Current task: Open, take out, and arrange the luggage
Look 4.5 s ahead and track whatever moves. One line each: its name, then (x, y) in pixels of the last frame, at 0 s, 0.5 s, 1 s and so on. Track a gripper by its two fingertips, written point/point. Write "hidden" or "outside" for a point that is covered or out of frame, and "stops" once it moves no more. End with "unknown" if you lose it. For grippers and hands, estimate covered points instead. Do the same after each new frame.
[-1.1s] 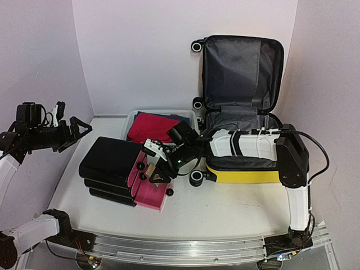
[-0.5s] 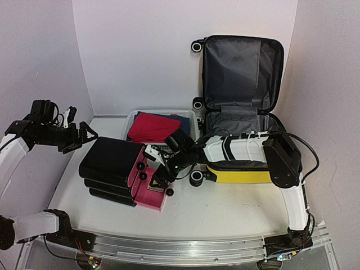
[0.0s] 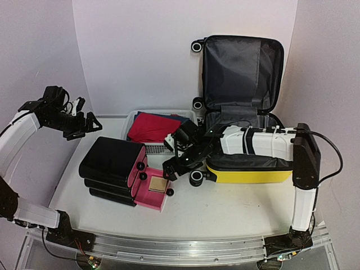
black and pink drawer organizer: (119, 173) (118, 172) (115, 171) (111, 169) (111, 169) (108, 168) (93, 164) stops
robot's left gripper: (85, 134)/(101, 128) (93, 145)/(107, 140) (96, 148)/(109, 143) (94, 146)/(107, 142) (87, 140)/(102, 137) (81, 132)/(94, 126) (76, 135)/(88, 129) (72, 133)/(85, 128) (84, 134)/(95, 126) (67, 88)/(77, 83)
robot's right gripper: (165, 177)/(184, 169) (174, 193)/(196, 187) (156, 191)/(178, 188) (138, 187)/(159, 185) (144, 191)/(165, 185) (135, 181)/(156, 174) (111, 182)/(130, 175) (127, 186)/(146, 174) (210, 146)/(233, 139) (275, 128)/(298, 129)

